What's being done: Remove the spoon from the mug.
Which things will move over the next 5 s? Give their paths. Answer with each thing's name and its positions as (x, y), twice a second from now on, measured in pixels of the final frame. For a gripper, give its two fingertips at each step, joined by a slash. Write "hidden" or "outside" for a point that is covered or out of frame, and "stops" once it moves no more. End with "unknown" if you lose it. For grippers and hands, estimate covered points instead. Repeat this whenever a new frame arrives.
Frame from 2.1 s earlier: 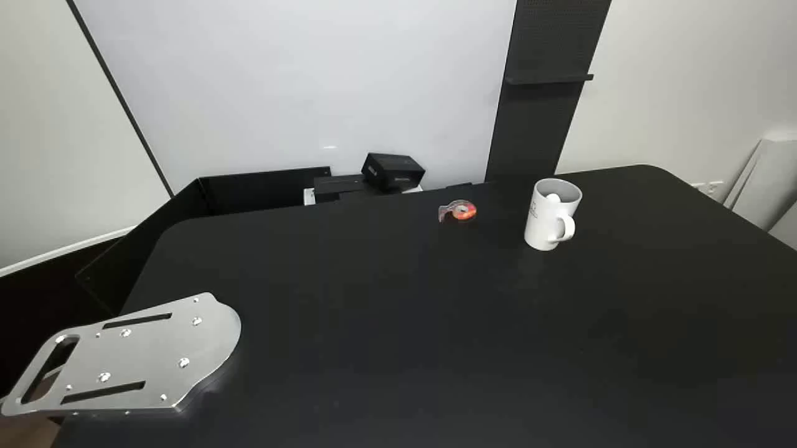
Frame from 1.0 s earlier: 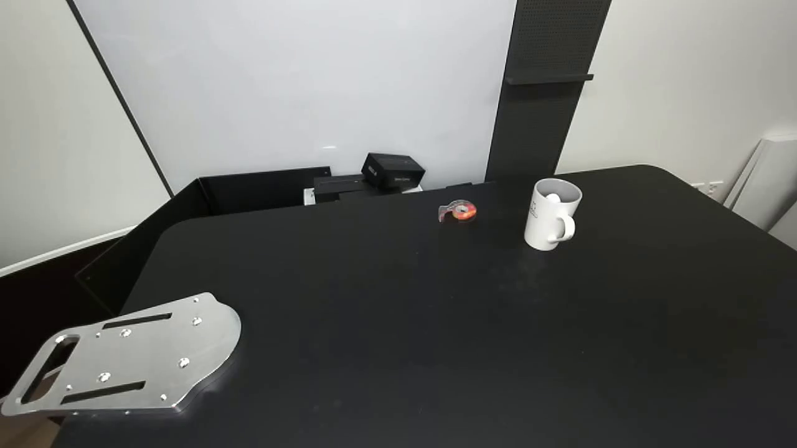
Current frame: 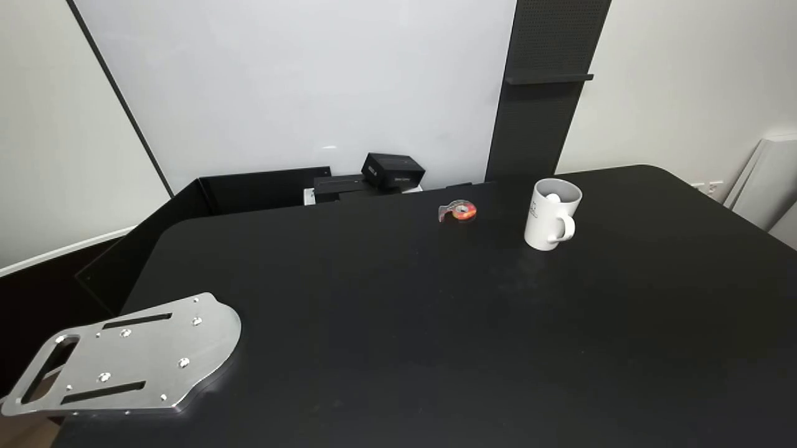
gripper: outside outside outside outside outside outside/(778, 78) (754, 82)/(703, 81) (710, 69)/(664, 76) (678, 72)/(640, 87) (643, 82)/(625, 102) (619, 90)/(617, 114)

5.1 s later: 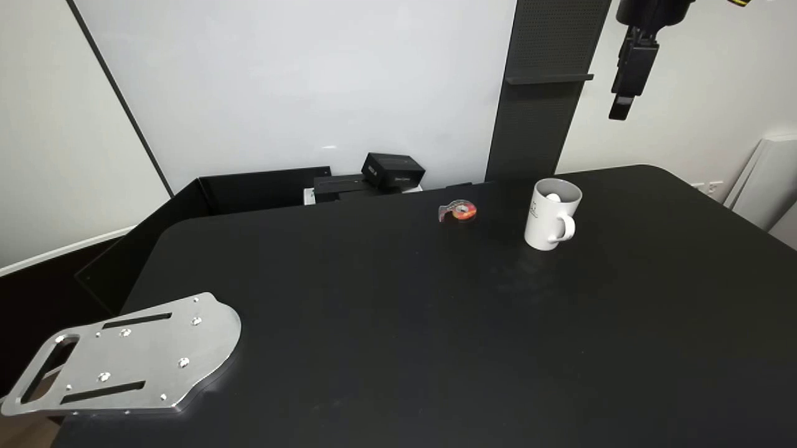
gripper: (617, 92)/(616, 116) (605, 112)/(606, 137) (605, 113)/(606, 138) (602, 119)/(604, 145) (585, 137)/(587, 163) (572, 152)/(572, 179) (567, 164)/(567, 191) (565, 173)/(566, 200) (565, 183)/(566, 210) stops

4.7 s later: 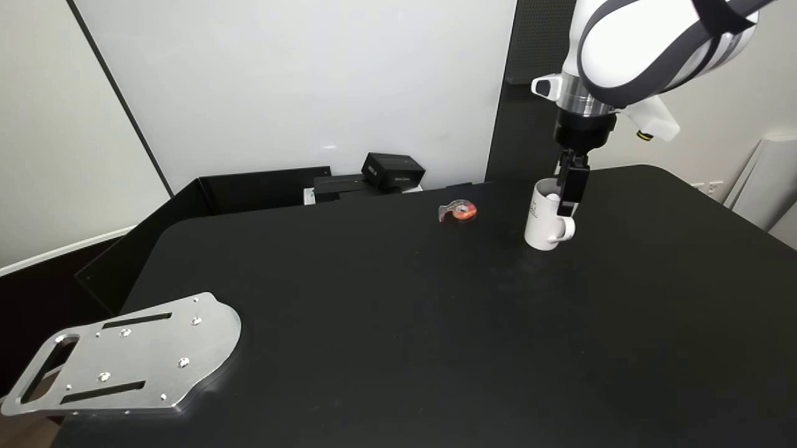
white plastic spoon: (549, 215) (549, 215) (549, 215) (548, 217) (548, 218) (548, 200) (551, 178) (556, 151) (569, 130) (590, 134) (576, 153)
gripper: (562, 186)/(563, 213) (560, 184)/(561, 212) (558, 187)/(559, 213) (556, 197)/(556, 209) (555, 202)/(555, 203) (553, 188)/(553, 189) (559, 160)/(559, 161) (559, 136)/(559, 136) (571, 110)/(571, 111) (597, 117)/(597, 117) (601, 129)/(602, 130)

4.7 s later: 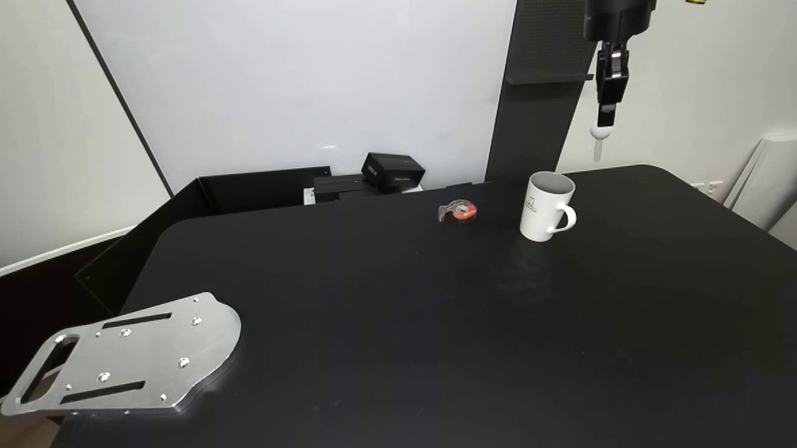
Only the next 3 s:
white plastic spoon: (600, 141) (554, 163) (509, 186) (472, 211) (474, 244) (485, 263) (491, 273)
gripper: (604, 123)/(604, 124) (584, 136)/(585, 137) (518, 165)/(519, 167) (486, 208)/(487, 210) (492, 244)/(493, 245) (504, 266)/(505, 268) (505, 254)/(520, 276)

